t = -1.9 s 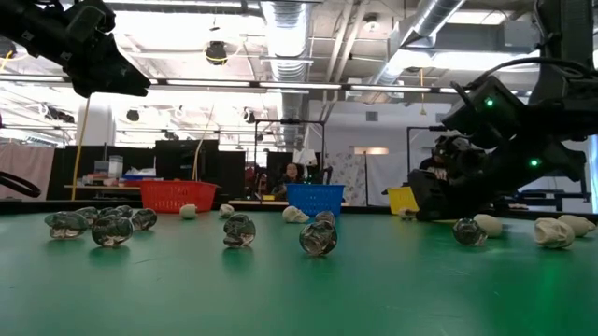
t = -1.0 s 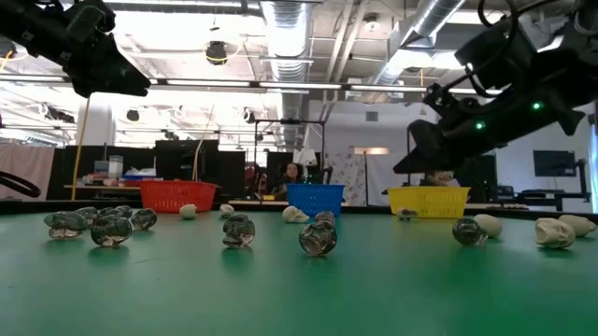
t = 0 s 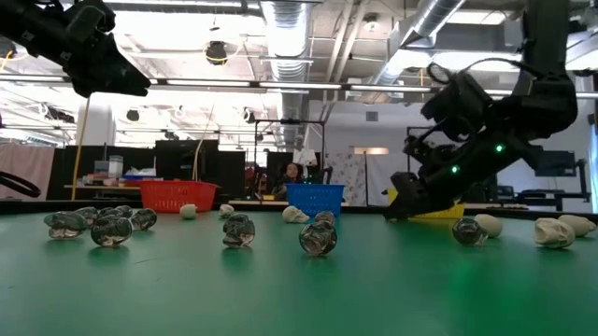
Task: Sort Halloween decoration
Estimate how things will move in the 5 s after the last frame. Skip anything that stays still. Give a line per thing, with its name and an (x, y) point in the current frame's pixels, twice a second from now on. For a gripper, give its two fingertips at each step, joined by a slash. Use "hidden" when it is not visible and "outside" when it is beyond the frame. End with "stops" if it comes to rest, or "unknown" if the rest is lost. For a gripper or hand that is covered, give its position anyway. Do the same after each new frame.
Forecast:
robot's right gripper: (385, 217)/(400, 215) (390, 225)/(398, 225) (377, 185)/(384, 187) (403, 153)/(411, 153) (411, 171)/(430, 174) (385, 112)/(400, 123) (404, 90)/(400, 114) (451, 176)/(452, 186) (462, 226)/(465, 231) (461, 237)/(467, 240) (462, 237)/(464, 238)

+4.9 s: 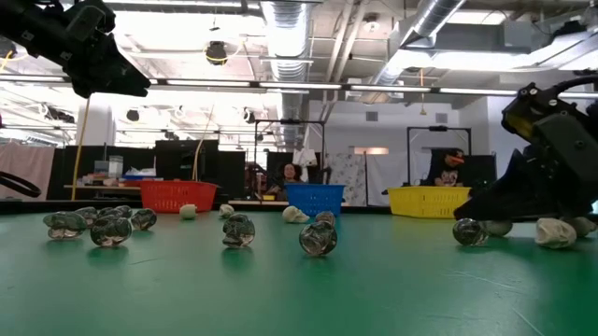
white skull: (497, 225) (471, 222) (461, 220) (461, 220) (454, 220) (444, 219) (438, 218) hidden hidden hidden hidden
robot's right gripper: (464, 239)/(465, 240) (440, 194)/(441, 195) (425, 166)/(426, 167) (445, 187)/(448, 193) (449, 242)/(456, 242) (448, 244)/(451, 244) (427, 201)/(431, 202) (413, 149)/(417, 149) (421, 164)/(428, 163) (407, 161)/(423, 163) (467, 162)/(479, 171)

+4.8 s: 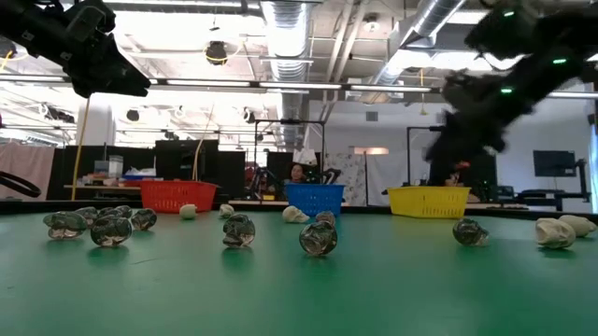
white skull: (576, 226) (576, 226) (576, 226) (574, 225) (555, 222) (535, 220) (518, 218) (514, 221) hidden (496, 217) (488, 218)
robot's right gripper: (423, 156)/(434, 162) (514, 139)/(521, 159) (538, 216)/(547, 229) (549, 249)/(560, 255) (555, 250)/(562, 252) (507, 207)/(514, 208) (461, 162)/(462, 162) (487, 180)/(504, 178) (502, 232)/(525, 224) (506, 243)/(526, 242) (511, 220)/(513, 220)

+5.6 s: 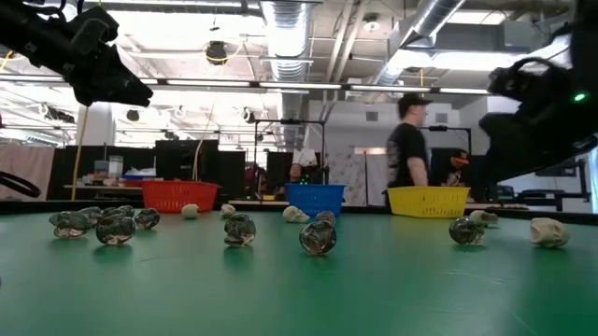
robot's right gripper: (472, 181)/(492, 177) (468, 211)/(494, 217) (468, 239)/(489, 237) (467, 227)/(477, 227) (442, 177)/(452, 178) (418, 153)/(428, 153) (416, 181)/(429, 181) (394, 153)/(409, 158) (446, 124)/(446, 143) (556, 157)/(548, 175) (571, 250)/(572, 257)

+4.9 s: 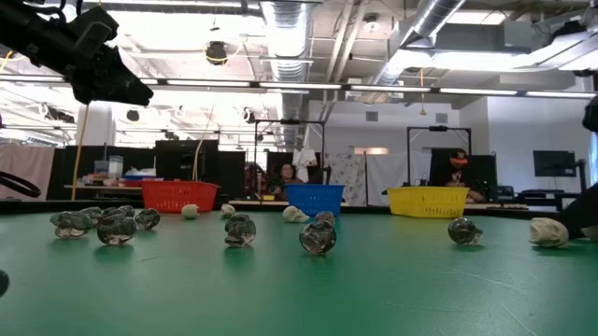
robot's right gripper: (570, 245)/(571, 253) (568, 268)/(569, 270) (571, 271)/(573, 269) (524, 233)/(530, 230) (463, 203)/(473, 200) (427, 181)/(437, 179) (381, 145)/(389, 142) (382, 132)/(389, 129) (393, 156)/(400, 155) (399, 173)/(407, 174) (389, 156)/(401, 159)

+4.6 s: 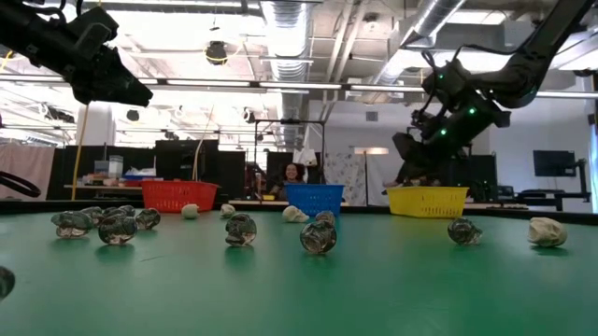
robot's right gripper: (399, 174)/(408, 175) (381, 135)/(393, 140) (427, 99)/(422, 121) (501, 105)/(483, 131) (550, 196)/(520, 210) (539, 279)/(517, 272) (523, 272)/(514, 269) (453, 223)/(454, 223) (398, 187)/(404, 187) (389, 156)/(397, 156) (399, 165)/(408, 165)

